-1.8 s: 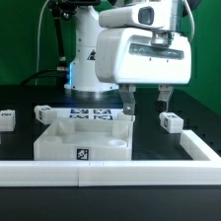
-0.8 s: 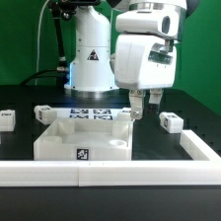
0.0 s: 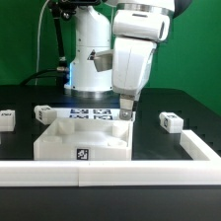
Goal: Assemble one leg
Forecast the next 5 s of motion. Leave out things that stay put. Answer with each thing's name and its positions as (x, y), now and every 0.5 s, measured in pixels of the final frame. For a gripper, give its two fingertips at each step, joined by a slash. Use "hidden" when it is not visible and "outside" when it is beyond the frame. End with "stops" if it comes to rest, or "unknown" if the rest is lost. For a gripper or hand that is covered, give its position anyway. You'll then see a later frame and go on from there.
white square tabletop: (86, 140) (86, 140) (86, 140) (86, 140) (86, 140) (86, 140) (86, 141) (89, 142) (105, 144) (126, 146) (143, 148)
gripper: (126, 118)/(130, 111) (120, 116)/(120, 107) (116, 115)/(116, 106) (111, 116)/(113, 108) (98, 125)/(100, 115) (101, 131)/(103, 121) (102, 126)/(102, 125) (102, 126)/(102, 125) (110, 128)/(110, 127) (119, 129)/(118, 128) (142, 132)/(141, 131)

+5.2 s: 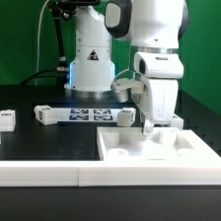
gripper: (146, 133)/(145, 132) (148, 133)/(147, 133) (150, 138)/(145, 129) (152, 134)/(147, 124) (157, 118)/(153, 110) (151, 117)/(159, 111) (154, 114)/(178, 111) (156, 113)/(185, 111) (165, 117)/(192, 114) (163, 114)/(190, 112) (162, 115)/(189, 113)

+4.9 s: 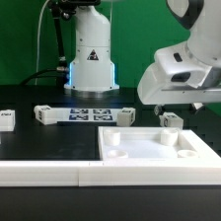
white table leg with tags: (172, 122) (172, 122) (172, 122) (172, 122) (168, 118) (164, 111) (165, 109) (166, 91) (166, 89) (166, 92) (167, 96)
gripper: (163, 114)/(190, 112) (161, 121)/(188, 120) (158, 124)/(185, 123) (159, 126)/(184, 125) (165, 126)/(177, 126) (161, 114)/(173, 113) (161, 110)/(173, 108) (162, 95)/(175, 94) (165, 90)/(178, 89) (166, 84)/(180, 84) (162, 88)/(176, 88)

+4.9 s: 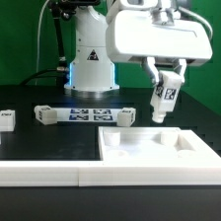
white table leg with tags: (165, 95) (172, 102) (179, 109) (191, 110) (193, 114) (194, 121) (194, 128) (192, 131) (190, 131) stops
gripper: (162, 84)/(176, 84) (180, 96)/(195, 95) (175, 100)/(190, 99) (185, 101)/(201, 100) (187, 104)/(204, 103) (185, 112)/(202, 111) (188, 119)/(204, 118) (187, 121)/(203, 120) (177, 124)/(211, 122) (176, 124)/(212, 122) (176, 119)/(211, 116)

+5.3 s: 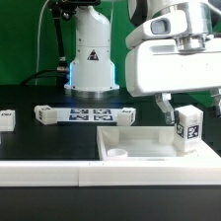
gripper: (177, 122)/(212, 118) (177, 122)/(212, 114) (175, 125)/(209, 116) (182, 124)/(202, 118) (182, 123)/(199, 119) (182, 122)/(202, 122) (184, 123)/(203, 126) (177, 121)/(215, 126) (177, 123)/(219, 121) (172, 128)/(206, 120) (180, 129)/(208, 119)

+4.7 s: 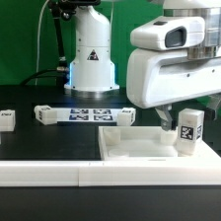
gripper: (173, 129)/(205, 121) (182, 129)/(209, 119) (188, 127)/(201, 122) (185, 127)/(201, 124) (180, 127)/(200, 127) (180, 125)/(198, 129) (183, 125)/(196, 130) (175, 123)/(206, 133) (176, 125)/(218, 130) (175, 129)/(217, 127) (174, 131)/(213, 126)

